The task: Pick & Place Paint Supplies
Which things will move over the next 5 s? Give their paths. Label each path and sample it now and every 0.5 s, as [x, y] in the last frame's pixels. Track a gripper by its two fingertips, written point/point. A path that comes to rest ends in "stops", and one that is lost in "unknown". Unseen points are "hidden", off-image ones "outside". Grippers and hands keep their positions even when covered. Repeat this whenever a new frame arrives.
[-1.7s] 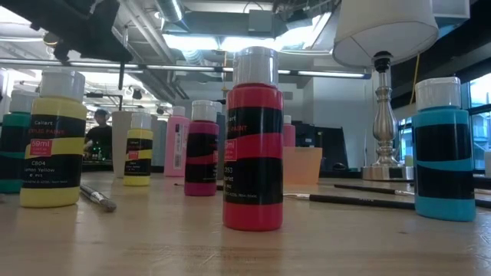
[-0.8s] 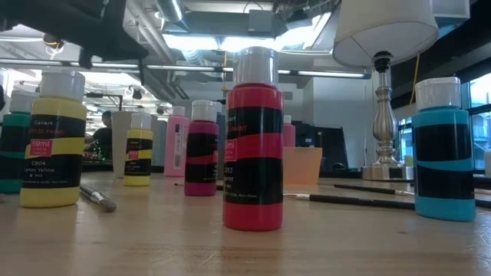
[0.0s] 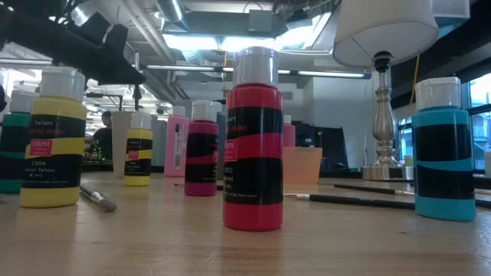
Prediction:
robot's left gripper: [144, 81]/[145, 80] [145, 83]/[146, 82] [146, 84]/[147, 84] [145, 85]/[147, 84] [152, 51]/[154, 48] [148, 1]/outside outside outside outside outside outside

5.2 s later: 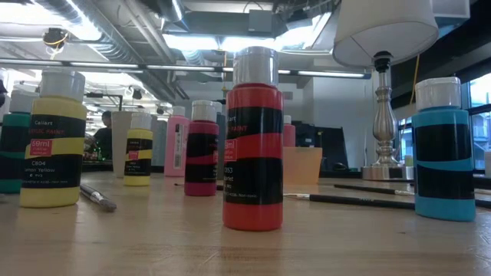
robot's left gripper: [162, 20]/[170, 13] [159, 73]/[173, 70] [170, 96]/[183, 94] [171, 99]/[184, 97] [174, 104]/[187, 102] [174, 107]/[187, 105] [173, 107]/[187, 106] [173, 108]/[187, 106] [173, 110]/[187, 108] [173, 115]/[186, 114] [173, 116]/[184, 115]

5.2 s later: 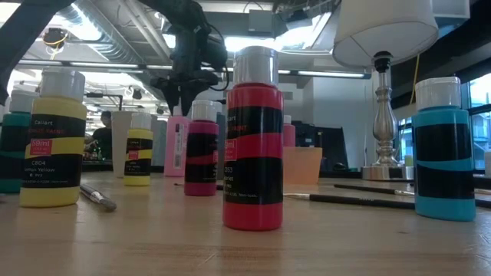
pink paint bottle with white cap: [177, 143] [176, 143] [175, 137] [180, 118] [197, 93] [220, 82] [236, 100] hidden hidden hidden hidden
robot's left gripper: [174, 116]/[184, 115] [176, 116]/[182, 115] [173, 112]/[178, 111] [176, 91]/[182, 90] [192, 59]/[197, 58] [212, 50]/[217, 47] [226, 72]/[231, 69] [233, 97]/[237, 95] [235, 99]/[239, 98] [234, 100]/[238, 97] [240, 100]/[243, 98]

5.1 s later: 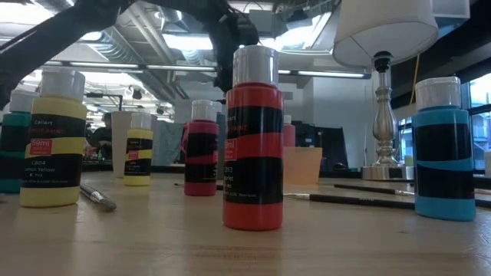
robot's left gripper: [238, 106]/[241, 105] [240, 117]/[243, 116] [238, 117]/[240, 117] [241, 121]/[243, 119] [242, 121]/[244, 120] [244, 120]/[246, 119] [245, 120]/[247, 119] [246, 118]/[249, 117] [246, 118]/[249, 116] [244, 117]/[248, 116] [237, 102]/[242, 101]

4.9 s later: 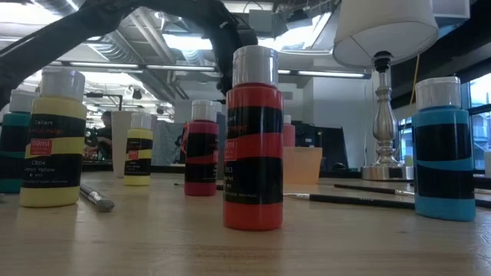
robot's left gripper: [239, 107]/[244, 106] [213, 69]/[219, 65] outside outside outside outside outside stops

